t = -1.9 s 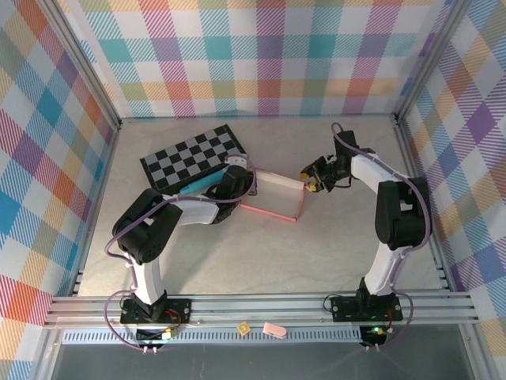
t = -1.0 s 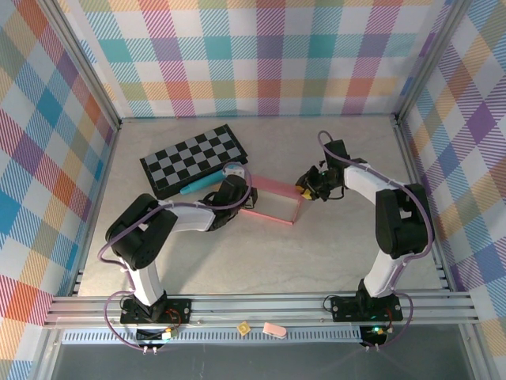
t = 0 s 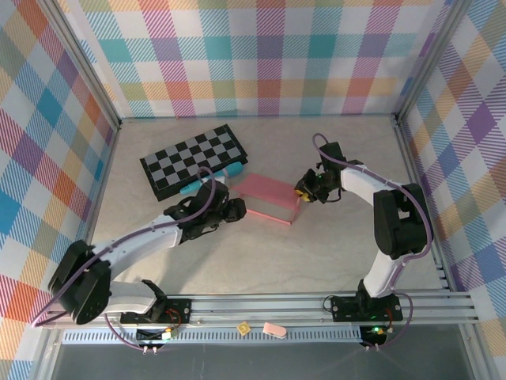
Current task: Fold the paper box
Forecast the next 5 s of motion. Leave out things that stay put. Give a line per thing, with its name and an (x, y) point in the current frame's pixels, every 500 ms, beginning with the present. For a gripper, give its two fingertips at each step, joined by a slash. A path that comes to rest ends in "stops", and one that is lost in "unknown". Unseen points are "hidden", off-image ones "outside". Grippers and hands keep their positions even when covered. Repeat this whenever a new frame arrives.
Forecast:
pink paper box: (267, 198) (270, 201) (270, 202) (271, 202) (272, 202) (272, 203) (273, 204) stops
robot's left gripper: (230, 209)/(242, 207) (223, 167)/(235, 161) (237, 196)/(247, 191) (242, 199)/(248, 196) (246, 205)/(249, 204) (246, 204)/(248, 204) (241, 205)/(249, 202) (240, 201)/(249, 198) (240, 209)/(245, 207) stops
robot's right gripper: (296, 192)/(300, 195) (297, 186)/(301, 189) (298, 191)/(302, 194) (298, 194)/(303, 197) (300, 198)/(303, 200) (300, 195)/(307, 200) (300, 208)/(310, 213) (300, 208)/(308, 212) (299, 208)/(306, 212) (299, 213)/(305, 216) (300, 213)/(304, 216)

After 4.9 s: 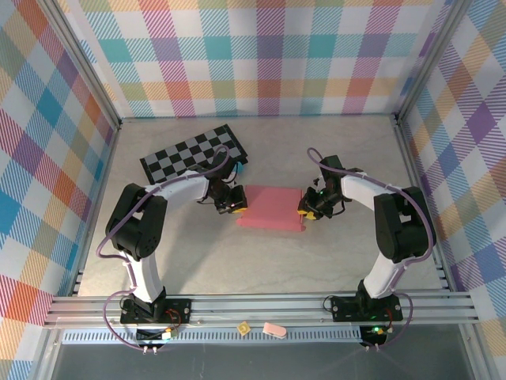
robot's right gripper: (300, 213)/(304, 216) (300, 213)/(304, 216) (299, 213)/(303, 215) (301, 212)/(305, 214) (301, 210)/(306, 213) (300, 211)/(306, 215) (298, 206)/(310, 214) (295, 199)/(307, 209) (292, 197)/(303, 208) (287, 197)/(297, 207) (281, 202)/(287, 209)

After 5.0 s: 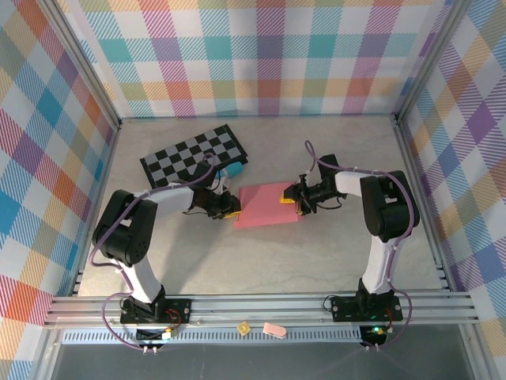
pink paper box: (268, 204) (270, 200) (278, 207) (281, 212) (282, 213) (277, 210) (269, 213) (260, 216) (253, 218) stops
robot's left gripper: (236, 212)/(240, 210) (255, 181)/(264, 188) (259, 200)/(264, 217) (259, 206)/(262, 223) (260, 210)/(262, 220) (257, 211)/(259, 218) (242, 214)/(244, 220) (233, 218)/(235, 226) stops
robot's right gripper: (281, 202)/(287, 209) (285, 197)/(290, 206) (291, 201)/(295, 211) (292, 209)/(296, 219) (293, 197)/(299, 215) (306, 184)/(314, 205) (321, 169)/(330, 176) (292, 192)/(300, 187) (285, 199)/(292, 194) (281, 198)/(288, 194) (283, 198)/(286, 196)

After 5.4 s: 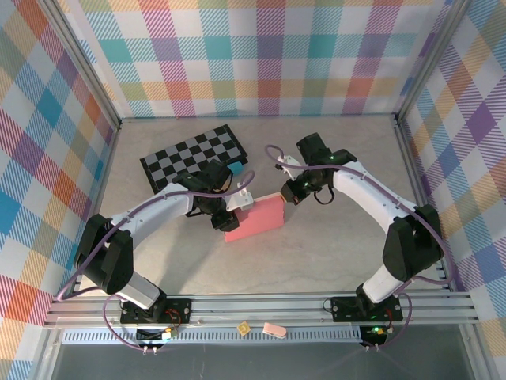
robot's left gripper: (232, 215)/(235, 225) (232, 212)/(237, 221) (233, 211)/(238, 220) (233, 196)/(244, 212) (216, 181)/(228, 187) (205, 217)/(214, 219) (211, 211)/(218, 212) (214, 209)/(220, 211) (215, 210)/(219, 211) (218, 211)/(218, 211) (220, 209)/(221, 209)

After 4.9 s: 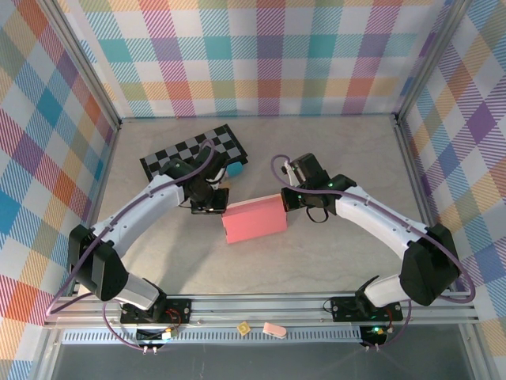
robot's right gripper: (284, 198)/(285, 198) (286, 199)/(286, 199) (287, 199)/(288, 199) (288, 199)/(288, 199) (288, 198)/(288, 198) (288, 201)/(288, 201) (288, 202)/(288, 201) (288, 202)/(288, 202) (288, 215)/(302, 212) (288, 205)/(305, 215) (288, 203)/(295, 225)

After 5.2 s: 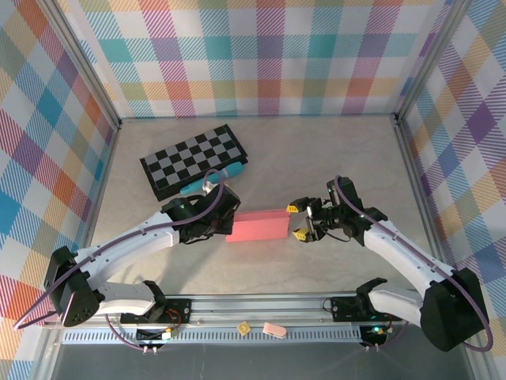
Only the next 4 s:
robot's left gripper: (223, 220)/(223, 220) (223, 220)/(223, 220) (222, 222)/(223, 222) (214, 221)/(229, 217) (211, 233)/(218, 215) (224, 226)/(225, 214) stops
robot's right gripper: (288, 211)/(294, 230) (288, 209)/(291, 222) (288, 212)/(290, 220) stops

